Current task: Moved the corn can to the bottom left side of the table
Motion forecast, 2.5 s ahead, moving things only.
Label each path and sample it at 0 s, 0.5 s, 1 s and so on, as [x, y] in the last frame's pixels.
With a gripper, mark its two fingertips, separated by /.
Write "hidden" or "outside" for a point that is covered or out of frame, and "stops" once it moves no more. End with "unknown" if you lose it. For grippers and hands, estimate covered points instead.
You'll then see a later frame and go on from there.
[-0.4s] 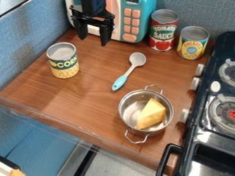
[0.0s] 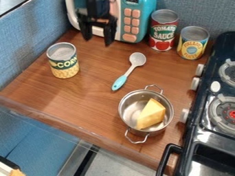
yellow and green corn can: [63, 60] [63, 60] [63, 60] [59, 65] [56, 74] [55, 77]
black robot gripper: [87, 40]/[108, 46] [83, 31]/[101, 36] [69, 43]/[88, 49] [57, 53]/[76, 60] [53, 57]/[72, 64] [54, 60]/[73, 67]

